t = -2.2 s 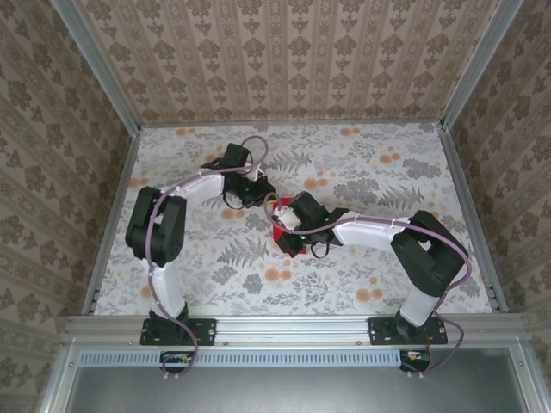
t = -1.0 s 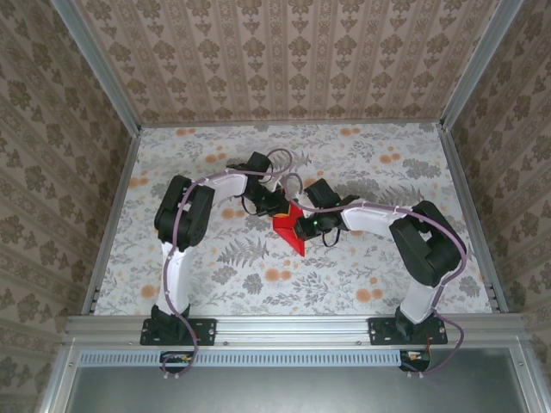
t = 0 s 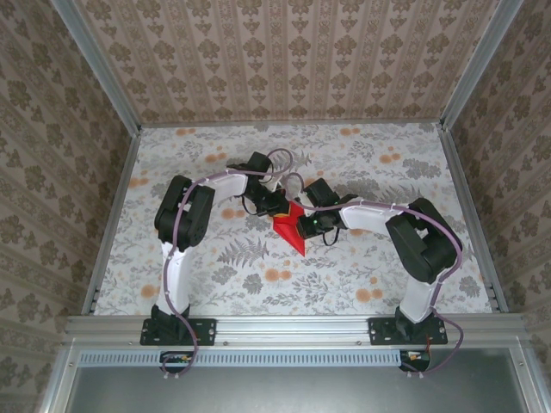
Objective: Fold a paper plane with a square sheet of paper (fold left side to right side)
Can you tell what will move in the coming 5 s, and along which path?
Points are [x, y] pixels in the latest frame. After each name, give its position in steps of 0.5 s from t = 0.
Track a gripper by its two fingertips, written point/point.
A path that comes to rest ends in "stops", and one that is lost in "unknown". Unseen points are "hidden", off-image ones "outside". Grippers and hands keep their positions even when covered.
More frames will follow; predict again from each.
robot's left gripper: [288, 216]/[288, 216] [288, 216]/[288, 216] [284, 211]/[288, 210] [278, 216]/[279, 216] [289, 229]/[289, 229] [285, 234]/[285, 234] stops
robot's right gripper: [301, 231]/[301, 231] [302, 231]/[302, 231] [302, 232]/[302, 232] [302, 232]/[302, 232] [302, 232]/[302, 232] [302, 232]/[302, 232] [301, 232]/[301, 232] [299, 224]/[308, 223] [290, 241]/[291, 241] [293, 247]/[295, 247] [298, 250]/[299, 250]

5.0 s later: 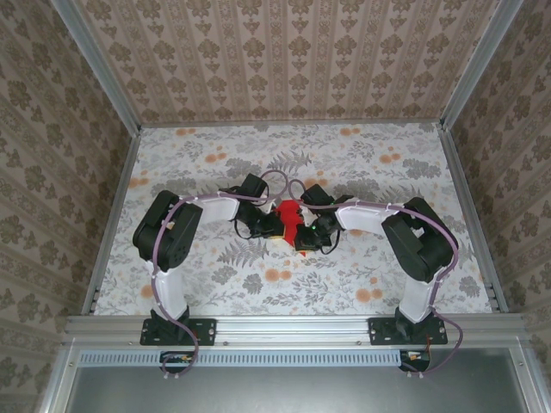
robot's left gripper: [282, 236]/[282, 236] [282, 236]/[282, 236] [282, 236]/[282, 236] [283, 236]/[283, 236] [286, 239]/[286, 239] [290, 243]/[290, 243] [283, 239]/[283, 239] [273, 229]/[273, 229] [255, 221]/[259, 220] [262, 229]/[271, 225] [266, 233]/[275, 227]
robot's right gripper: [298, 250]/[299, 250] [303, 255]/[304, 255] [300, 248]/[300, 248] [298, 248]/[298, 248] [298, 248]/[298, 248] [298, 248]/[298, 248] [299, 248]/[299, 248] [298, 246]/[298, 246] [297, 246]/[301, 247] [299, 226]/[313, 224] [297, 228]/[304, 227]

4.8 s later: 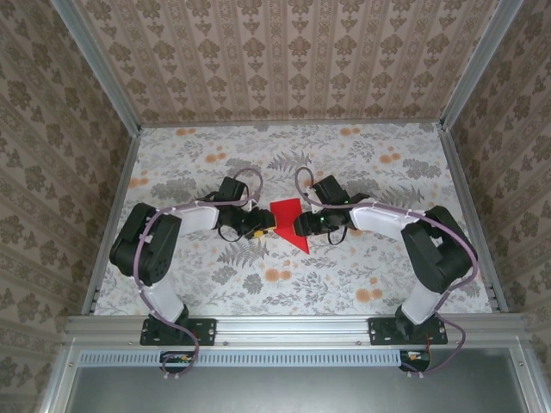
robot's left gripper: [267, 232]/[275, 227] [268, 231]/[277, 226] [276, 227]/[281, 224] [281, 218]/[284, 216] [283, 215]/[286, 213] [283, 214]/[286, 212] [272, 211]/[281, 205] [271, 219]/[275, 216] [280, 222]/[285, 219] stops
robot's right gripper: [297, 230]/[310, 227] [301, 225]/[301, 225] [302, 224]/[304, 224] [300, 225]/[311, 221] [292, 245]/[303, 238] [295, 240]/[300, 237] [296, 239]/[297, 239] [293, 240]/[293, 240] [291, 239]/[291, 239] [292, 241]/[293, 241] [293, 231]/[300, 231]

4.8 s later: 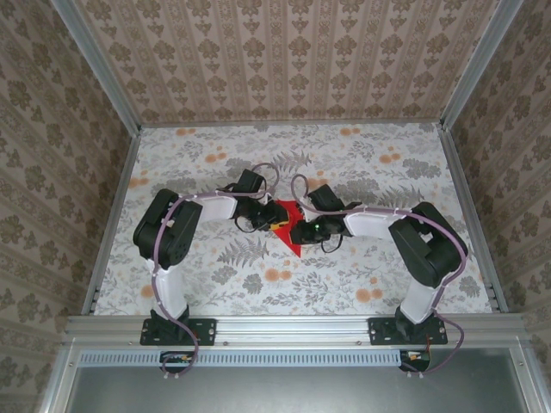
robot's left gripper: [282, 225]/[287, 222] [282, 225]/[287, 222] [282, 225]/[287, 222] [282, 225]/[287, 222] [282, 225]/[287, 222] [282, 225]/[288, 222] [287, 213]/[291, 211] [294, 213]/[296, 212] [291, 218]/[293, 217] stops
robot's right gripper: [291, 239]/[296, 239] [294, 221]/[300, 224] [291, 220]/[294, 222] [298, 223]/[298, 223] [301, 222]/[302, 222] [301, 223]/[301, 223] [300, 223]/[301, 223] [300, 223]/[300, 223] [300, 223]/[301, 223] [300, 223]/[301, 223] [293, 220]/[296, 220]

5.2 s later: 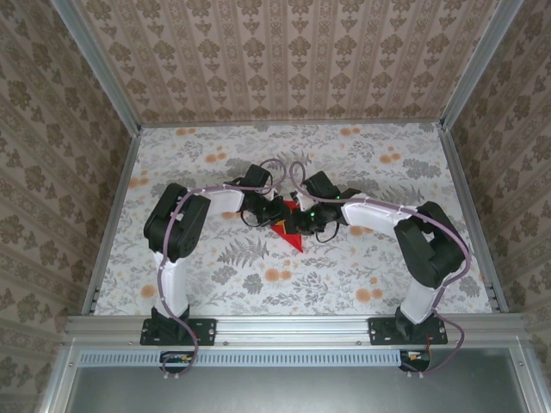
robot's left gripper: [288, 221]/[290, 220] [288, 221]/[290, 220] [288, 221]/[290, 220] [287, 221]/[289, 220] [287, 221]/[289, 220] [287, 222]/[289, 221] [287, 222]/[289, 221] [287, 222]/[289, 221] [285, 219]/[289, 217] [292, 231]/[293, 230] [292, 234]/[292, 234]
robot's right gripper: [286, 231]/[288, 231] [289, 240]/[292, 241] [291, 245]/[294, 245] [293, 250]/[296, 250] [292, 251]/[294, 251] [297, 258]/[297, 258] [297, 247]/[297, 247] stops

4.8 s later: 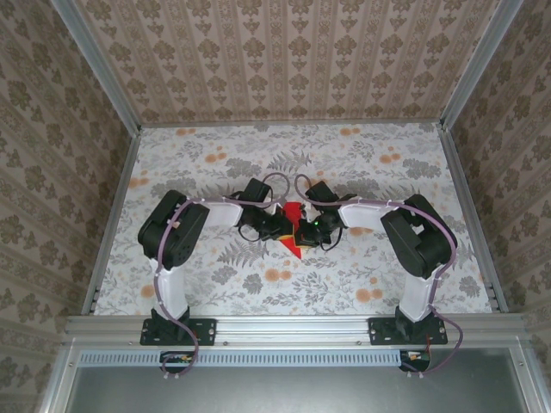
red folded paper: [288, 226] [288, 226] [287, 226] [287, 226] [288, 225] [288, 225] [288, 225] [288, 224] [290, 216] [292, 208] [294, 171]
robot's left gripper: [292, 236]/[293, 235] [290, 227]/[290, 226] [283, 214]/[284, 214] [272, 197]/[273, 197] [248, 188]/[254, 185] [270, 215]/[277, 211] [273, 217]/[281, 212] [275, 217]/[283, 212] [282, 213]/[288, 209] [290, 197]/[290, 197] [290, 136]/[291, 136]
robot's right gripper: [297, 246]/[297, 246] [298, 246]/[298, 246] [298, 246]/[298, 246] [298, 246]/[298, 246] [294, 226]/[304, 227] [299, 207]/[312, 209] [293, 217]/[294, 217] [299, 216]/[299, 216] [302, 216]/[302, 216] [313, 204]/[331, 210] [310, 187]/[319, 193]

